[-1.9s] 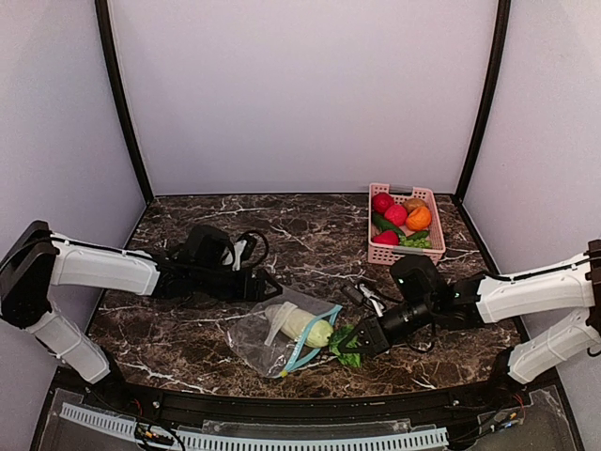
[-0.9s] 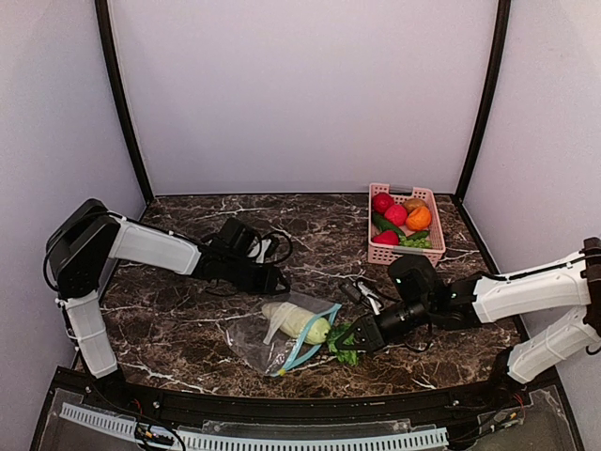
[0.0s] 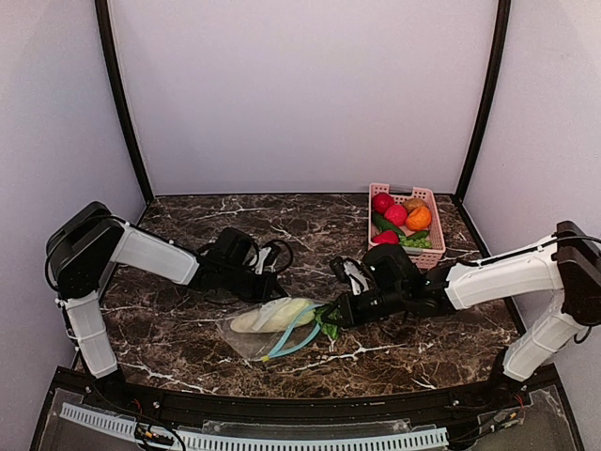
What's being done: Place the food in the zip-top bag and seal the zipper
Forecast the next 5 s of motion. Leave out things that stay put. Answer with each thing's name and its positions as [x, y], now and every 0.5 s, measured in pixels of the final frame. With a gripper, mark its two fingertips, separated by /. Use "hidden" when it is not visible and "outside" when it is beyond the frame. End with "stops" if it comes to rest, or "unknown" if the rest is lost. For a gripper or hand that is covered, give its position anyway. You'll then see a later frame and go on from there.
clear zip-top bag with blue zipper: [271, 328] [268, 327] [269, 323] [270, 316] [270, 315] [269, 313] [270, 315] [281, 328] [289, 327] stops
white radish with green leaves: [285, 318] [275, 318] [272, 316] [272, 314] [272, 314] [272, 312] [272, 313] [278, 324] [290, 320] [294, 317] [291, 322]
left gripper: [286, 294]/[284, 299] [290, 291]/[286, 297] [295, 293]/[291, 299] [301, 298]/[296, 304] [299, 311]/[291, 324] [295, 307]/[289, 318] [298, 307]/[293, 316] [303, 299]/[300, 305] stops
right gripper: [320, 313]/[323, 321] [310, 312]/[313, 320] [306, 310]/[309, 318] [305, 309]/[308, 317] [305, 309]/[308, 316] [303, 306]/[306, 314] [300, 299]/[303, 307] [301, 290]/[304, 297] [304, 280]/[307, 288] [315, 281]/[318, 289] [301, 296]/[304, 303]

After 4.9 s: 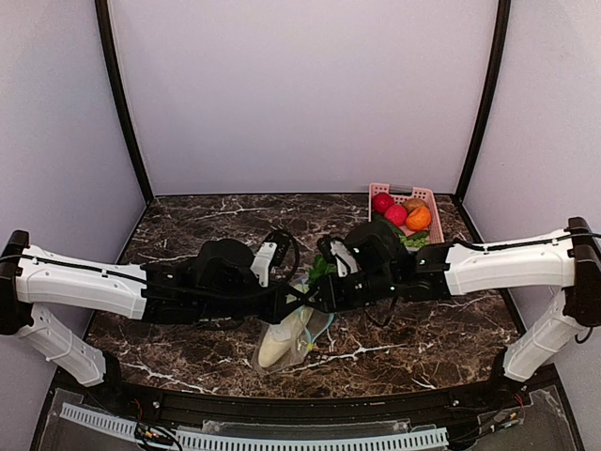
clear zip-top bag with blue zipper: [292, 329] [283, 335] [282, 343] [289, 334] [295, 326] [294, 328] [292, 332] [291, 338] [291, 340] [286, 339] [292, 327]
white radish with green leaves: [292, 320] [280, 334] [281, 341] [295, 328] [300, 315] [298, 311] [294, 310] [292, 319] [291, 327] [285, 334] [290, 328]
left gripper: [304, 297]/[302, 303] [304, 305]/[301, 311] [304, 310]/[301, 316] [306, 303]/[304, 308] [305, 296]/[303, 302] [298, 289]/[297, 295] [293, 283]/[292, 289] [306, 287]/[304, 296] [297, 297]/[294, 308] [295, 306]/[292, 319] [293, 291]/[290, 303]
right gripper: [302, 295]/[305, 302] [295, 303]/[298, 311] [295, 309]/[298, 316] [308, 300]/[310, 308] [324, 296]/[325, 302] [318, 296]/[320, 302] [308, 297]/[310, 302] [302, 301]/[304, 306] [297, 303]/[299, 309] stops

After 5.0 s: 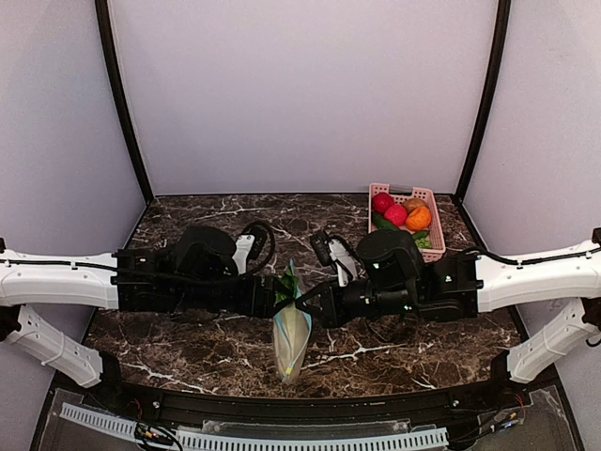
clear zip-top bag with blue zipper: [292, 327] [294, 331] [299, 336] [295, 336] [293, 341] [296, 342] [298, 341] [298, 328] [294, 325] [288, 329] [291, 330]
white radish with green leaves: [290, 328] [292, 332] [303, 338] [297, 338] [296, 342] [297, 344] [299, 348] [302, 339] [299, 333] [293, 333] [293, 334]
left gripper: [293, 291]/[290, 303] [291, 303]/[289, 309] [294, 307]/[291, 317] [291, 311]/[289, 316] [296, 313]/[294, 317] [299, 312]/[297, 317] [300, 311]/[297, 316] [300, 296]/[299, 302] [299, 296]/[297, 301] [296, 301]/[294, 306] [299, 298]/[297, 307]
right gripper: [295, 301]/[297, 306] [292, 304]/[294, 309] [287, 305]/[289, 311] [311, 306]/[313, 312] [298, 311]/[300, 317] [296, 309]/[299, 317] [293, 311]/[297, 319] [295, 296]/[299, 305] [297, 291]/[303, 304] [305, 294]/[307, 307] [299, 297]/[301, 306]

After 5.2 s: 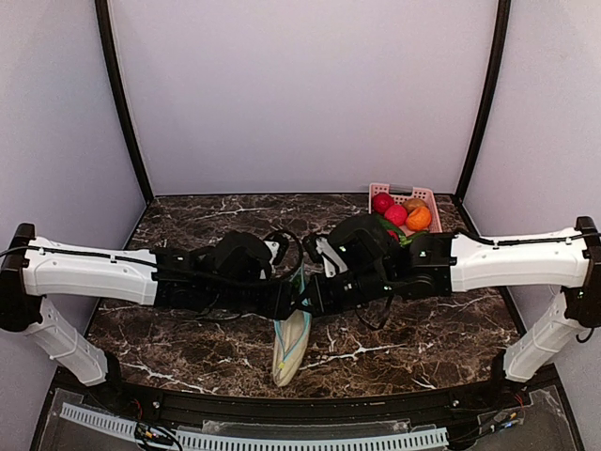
clear zip-top bag with blue zipper: [292, 330] [295, 334] [299, 336] [303, 336] [310, 328] [317, 319] [317, 319] [316, 316] [309, 311] [295, 310] [280, 308]
white radish with green leaves: [293, 335] [300, 338] [307, 340] [311, 340] [317, 334] [322, 326] [321, 326] [318, 323] [308, 317] [295, 319] [281, 318]
left gripper: [300, 297]/[298, 307] [302, 307]/[299, 319] [308, 312]/[304, 325] [312, 310]/[306, 325] [306, 301]/[301, 312] [299, 293]/[297, 298] [308, 298]/[306, 303] [310, 295]/[309, 301] [296, 287]/[295, 292] [282, 284]/[282, 289] [269, 280]/[267, 284]
right gripper: [297, 298]/[299, 305] [297, 297]/[300, 304] [301, 301]/[304, 308] [308, 299]/[310, 307] [315, 297]/[317, 304] [321, 294]/[323, 301] [321, 294]/[323, 301] [323, 293]/[325, 299] [329, 286]/[332, 293] [337, 275]/[340, 281] [376, 238]/[379, 245]

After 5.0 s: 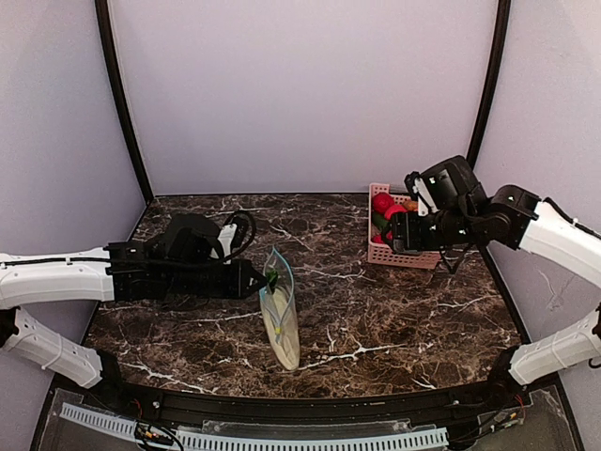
clear zip-top bag with blue zipper: [279, 307] [279, 301] [279, 295] [277, 292] [275, 290] [275, 287] [283, 285] [292, 289] [294, 292] [296, 294] [298, 296]
white radish with green leaves: [280, 318] [279, 312] [279, 306] [277, 303] [275, 299] [275, 296] [283, 296] [292, 301] [293, 304] stops
green cucumber: [387, 225] [387, 225] [387, 225] [390, 211] [392, 197] [391, 192] [372, 231] [345, 264] [329, 270] [314, 273] [308, 272]
left gripper: [268, 279]/[266, 284] [268, 273]/[267, 277] [269, 266]/[268, 271] [267, 263]/[266, 268] [266, 261]/[265, 265] [266, 258]/[265, 263] [276, 258]/[275, 262] [289, 266]/[287, 271] [291, 267]/[289, 272] stops
right gripper: [381, 233]/[384, 241] [384, 224]/[390, 232] [387, 215]/[395, 223] [390, 203]/[397, 211] [392, 191]/[399, 200] [391, 188]/[398, 196] [373, 226]/[377, 234] [349, 260]/[352, 266] [329, 263]/[337, 272] [311, 265]/[323, 275] [301, 264]/[315, 274]

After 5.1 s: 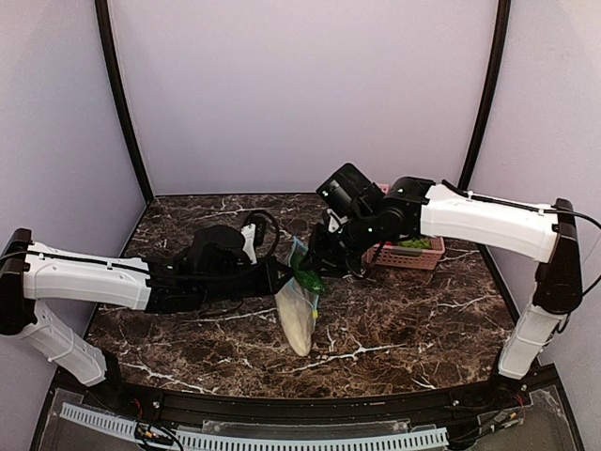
green cucumber: [307, 272] [310, 279] [312, 284] [311, 291] [306, 299] [301, 304] [299, 302] [299, 301] [300, 302] stops
right gripper: [300, 265]/[314, 274] [302, 272]/[315, 281] [302, 278]/[317, 287] [302, 280]/[315, 288] [301, 285]/[312, 293] [298, 299]/[310, 309] [298, 293]/[309, 302] [318, 281]/[325, 288] [321, 273]/[326, 280] [313, 275]/[318, 281] [310, 276]/[314, 282]

